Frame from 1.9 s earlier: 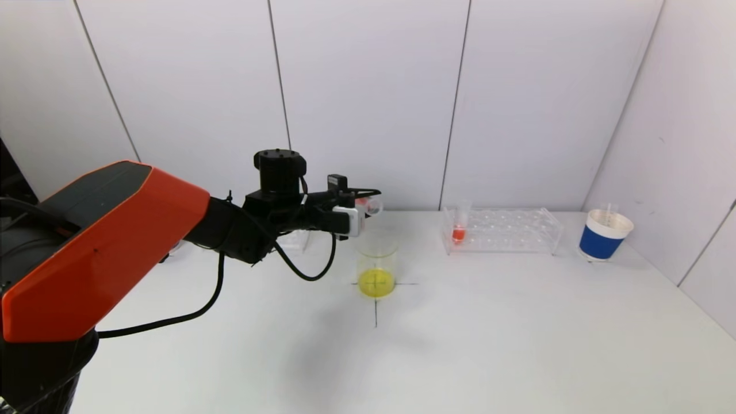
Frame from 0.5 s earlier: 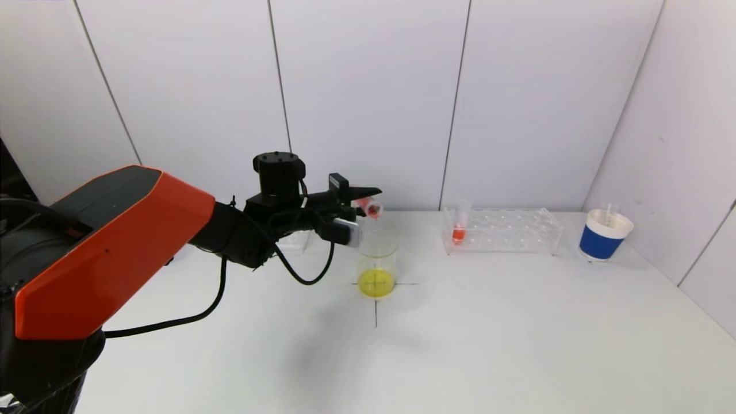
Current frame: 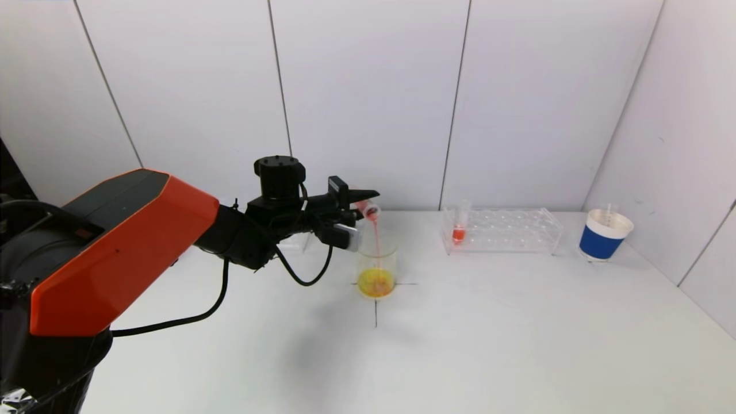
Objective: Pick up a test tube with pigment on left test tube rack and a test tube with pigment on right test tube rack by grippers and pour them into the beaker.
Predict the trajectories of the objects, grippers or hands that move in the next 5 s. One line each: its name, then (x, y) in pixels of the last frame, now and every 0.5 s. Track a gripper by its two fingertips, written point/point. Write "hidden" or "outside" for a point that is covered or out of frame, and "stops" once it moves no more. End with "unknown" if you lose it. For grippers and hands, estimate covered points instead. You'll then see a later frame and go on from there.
clear test tube with red pigment: (363, 204) (363, 204) (363, 201) (363, 198) (363, 195) (363, 193) (363, 189) (362, 187) (344, 175) (326, 163) (300, 148)
robot's left gripper: (377, 190)/(376, 201) (376, 191)/(374, 202) (376, 185)/(375, 196) (377, 183)/(375, 194) (378, 183)/(376, 194) (379, 184)/(376, 193) (379, 180)/(376, 189) (379, 178)/(377, 188) (374, 156)/(375, 168) (356, 133)/(361, 146) (328, 110)/(336, 122)

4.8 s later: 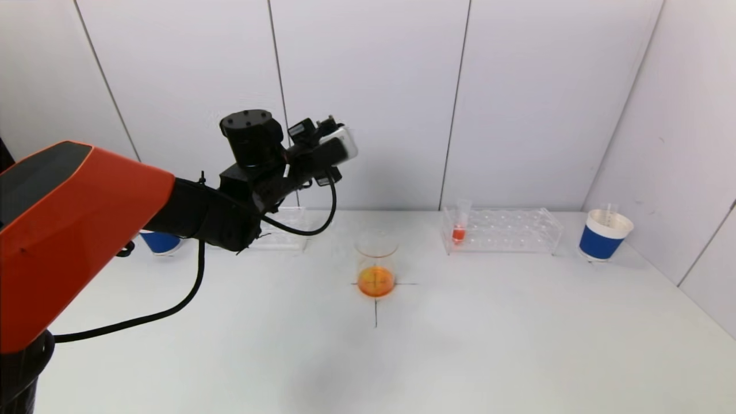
clear test tube with red pigment: (315, 156) (278, 135) (240, 115) (205, 102) (178, 121) (151, 141) (138, 160) (148, 181) (155, 195) (155, 203) (154, 208)
robot's left gripper: (340, 121)/(347, 133) (305, 95)/(317, 105) (258, 71)/(273, 77) (188, 69)/(205, 72) (137, 93)/(154, 94) (118, 121)/(134, 120) (117, 140)/(132, 139) (126, 162)/(140, 160) (137, 175)/(150, 174) (141, 184)/(154, 182) (140, 189)/(153, 187)

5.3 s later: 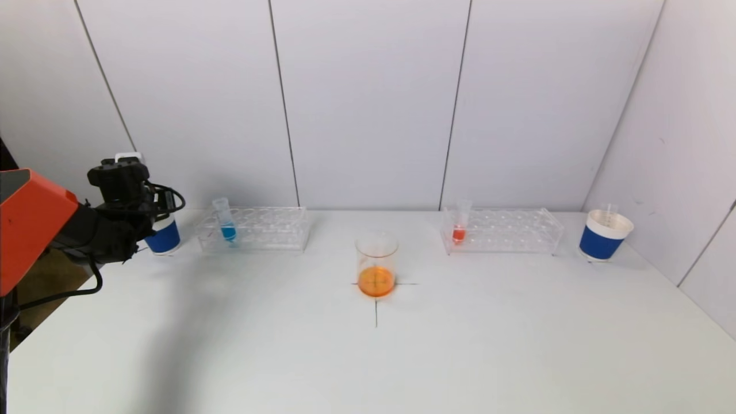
clear test tube with red pigment: (154, 209) (154, 210) (152, 219) (151, 228) stops
robot's left gripper: (140, 190)/(153, 188) (141, 190)/(153, 188) (129, 190)/(162, 185) (120, 190)/(170, 183) (119, 175)/(171, 169) (122, 155)/(181, 150) (71, 149)/(149, 146) outside/(44, 173) outside outside outside

